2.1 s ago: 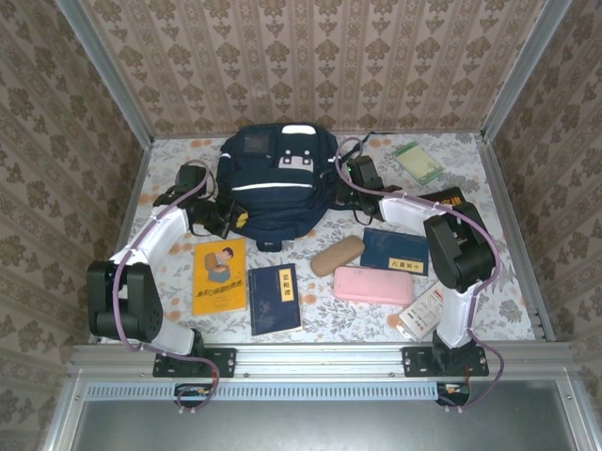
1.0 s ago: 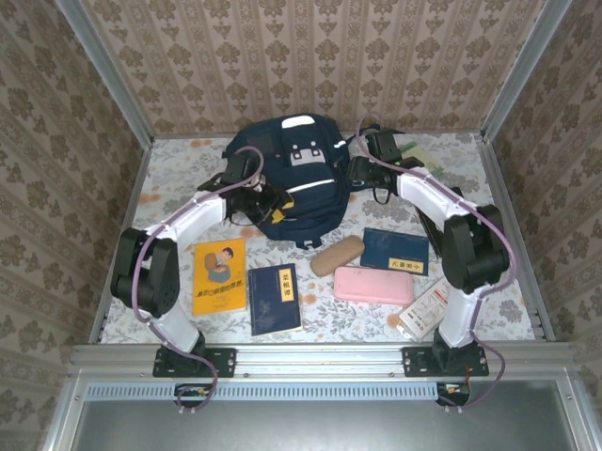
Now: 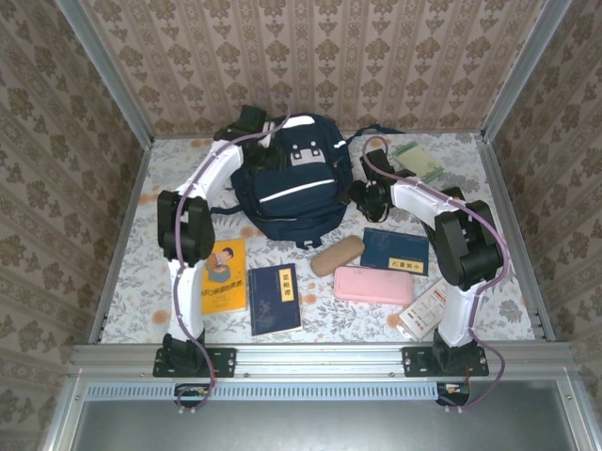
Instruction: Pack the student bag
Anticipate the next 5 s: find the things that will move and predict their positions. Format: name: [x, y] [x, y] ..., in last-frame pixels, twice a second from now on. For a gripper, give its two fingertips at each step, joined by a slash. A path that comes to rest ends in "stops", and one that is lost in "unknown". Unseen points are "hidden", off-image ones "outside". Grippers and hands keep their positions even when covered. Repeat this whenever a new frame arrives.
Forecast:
navy backpack: [291, 178] [291, 178] [278, 185] [273, 188] stops
robot's left gripper: [264, 165]/[280, 165] [274, 169]/[287, 168] [263, 189]/[274, 184] [282, 181]/[296, 179] [290, 196]/[303, 194] [299, 194]/[306, 192] [308, 194]/[310, 193] [305, 187]/[305, 187] [291, 161]/[291, 161] stops
robot's right gripper: [346, 201]/[363, 213] [345, 200]/[361, 214] [337, 182]/[352, 197] [339, 174]/[357, 186] [349, 194]/[368, 206] [349, 201]/[365, 211] [349, 206]/[364, 215] [354, 205]/[369, 214] [357, 215]/[378, 219] [351, 237]/[367, 218] [352, 258]/[353, 234]

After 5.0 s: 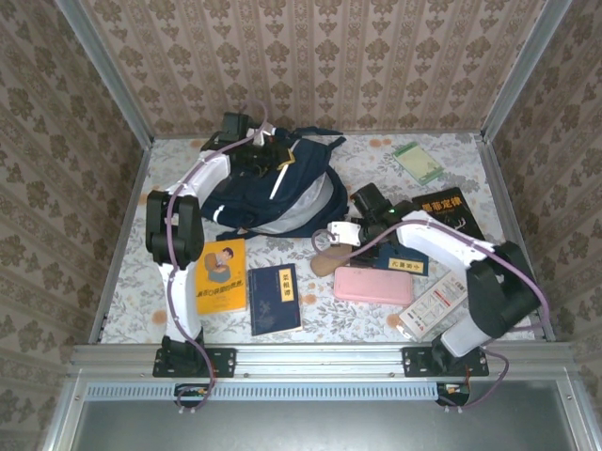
navy backpack: [273, 185] [273, 184] [273, 183] [273, 183] [273, 182] [272, 182] [272, 180] [285, 177] [308, 176] [315, 172] [307, 168]
brown glasses case: [337, 256] [331, 253] [325, 253] [321, 256] [318, 255] [314, 241] [326, 214] [342, 186] hidden hidden hidden
robot's left gripper: [294, 160]/[294, 160] [293, 157]/[293, 157] [291, 154]/[291, 154] [292, 155]/[292, 155] [291, 154]/[291, 154] [290, 154]/[290, 154] [287, 145]/[287, 145] [297, 131]/[297, 131] [313, 127]/[313, 127] [318, 120]/[318, 120] [301, 114]/[301, 114]
robot's right gripper: [352, 259]/[353, 235] [352, 257]/[351, 234] [337, 259]/[334, 235] [322, 269]/[318, 241] [315, 264]/[315, 243] [305, 251]/[310, 232] [321, 216]/[339, 204] [330, 176]/[346, 184] [304, 168]/[315, 182] [284, 168]/[297, 188] [284, 163]/[301, 184]

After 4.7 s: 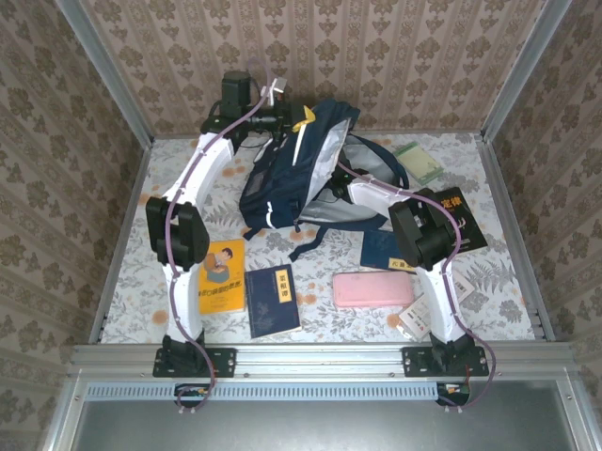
navy backpack: [317, 172] [301, 165] [288, 165] [275, 182] [272, 187] [271, 188] [271, 189] [271, 189] [269, 189] stops
pink pencil case: [373, 289] [373, 289] [373, 289] [373, 289] [372, 289] [371, 289] [353, 282] [340, 275] [337, 272] stops
blue book with yellow label: [395, 252] [395, 252] [395, 252] [395, 252] [395, 252] [395, 252] [390, 244] [388, 240] stops
robot's left gripper: [314, 118]/[314, 118] [292, 113]/[292, 113] [277, 110]/[277, 110] [285, 139]/[285, 139] [289, 159]/[289, 159] [288, 159]/[288, 159] [286, 158]/[286, 158] [286, 158]/[286, 158] [285, 157]/[285, 157] [279, 155]/[279, 155] [278, 155]/[278, 155]
robot's right gripper: [283, 165]/[297, 186] [287, 159]/[304, 179] [311, 150]/[332, 169] [380, 179]/[409, 193] [389, 238]/[421, 255] [386, 283]/[417, 303] [365, 270]/[391, 290] [343, 231]/[369, 249] [343, 237]/[372, 252] [329, 268]/[361, 281] [319, 267]/[350, 281]

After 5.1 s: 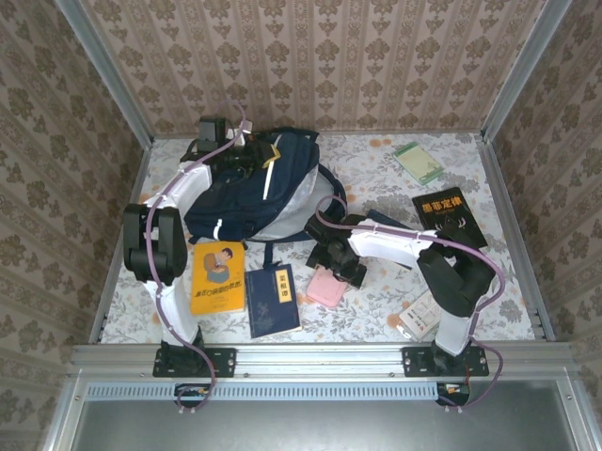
pink pencil case: [335, 272] [335, 272] [340, 250] [343, 227] [344, 219] [345, 212] [342, 198] [340, 183] [341, 175] [347, 175] [363, 176]
robot's left gripper: [278, 155]/[278, 155] [282, 158]/[282, 158] [293, 175]/[302, 165] [321, 179]/[331, 170] [337, 181]/[345, 174] [344, 183]/[349, 178] [338, 180]/[341, 176] [320, 160]/[321, 153] [322, 157]/[322, 150] [323, 157]/[323, 150] [319, 176]/[325, 166]
robot's right gripper: [318, 268]/[349, 281] [320, 270]/[348, 282] [324, 253]/[355, 262] [324, 232]/[355, 232] [331, 222]/[361, 224] [330, 213]/[359, 216] [330, 208]/[362, 213] [350, 199]/[363, 220] [350, 180]/[351, 198] [352, 186]/[352, 193] [374, 187]/[375, 195]

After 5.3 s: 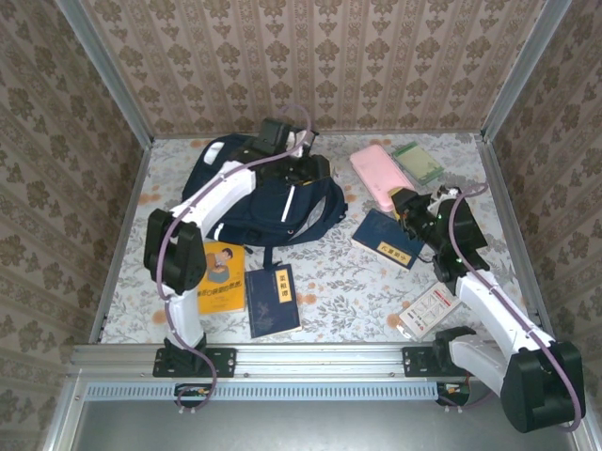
navy backpack: [263, 190] [263, 190] [263, 190] [263, 190] [263, 190] [263, 190] [265, 190] [265, 190] [266, 188] [274, 187] [294, 184]
pink pencil case: [382, 178] [389, 189] [388, 194] [386, 195] [385, 196] [384, 198] [383, 199] [382, 199] [376, 200] [358, 194] [321, 194]
robot's left gripper: [319, 178]/[330, 174] [318, 202]/[329, 204] [291, 187]/[304, 188] [292, 190]/[305, 189] [292, 192]/[304, 192] [285, 191]/[297, 189] [302, 194]/[311, 193] [303, 197]/[307, 196] [296, 179]/[296, 179] [289, 155]/[289, 155] [296, 145]/[296, 145]
robot's right gripper: [391, 193]/[392, 200] [398, 202]/[399, 210] [397, 207]/[398, 214] [396, 208]/[397, 215] [395, 208]/[396, 216] [394, 210]/[395, 217] [393, 210]/[394, 218] [392, 211]/[393, 218] [388, 208]/[390, 214] [368, 202]/[373, 208] [328, 197]/[333, 203]

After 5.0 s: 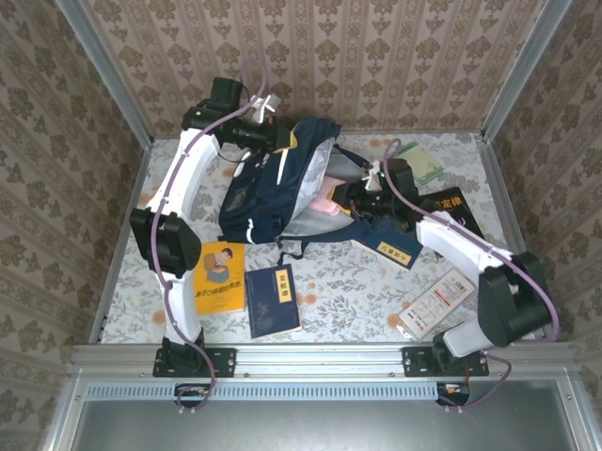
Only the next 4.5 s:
white printed flat package: [435, 305] [435, 305] [435, 305] [435, 305] [435, 305] [427, 301] [415, 296] [404, 291] [395, 288] [386, 284]
robot's left gripper: [296, 145]/[296, 145] [298, 143]/[298, 143] [289, 138]/[289, 138] [270, 125]/[270, 125] [293, 135]/[293, 135] [300, 150]/[308, 145] [289, 154]/[300, 147] [314, 218]/[327, 214] [339, 253]/[352, 251] [354, 263]/[366, 261]
robot's right gripper: [329, 197]/[334, 203] [285, 177]/[295, 187] [281, 171]/[304, 188] [308, 166]/[335, 176] [387, 205]/[420, 221] [432, 275]/[456, 303] [414, 277]/[438, 302] [373, 262]/[399, 284] [391, 260]/[411, 284] [399, 272]/[417, 298]

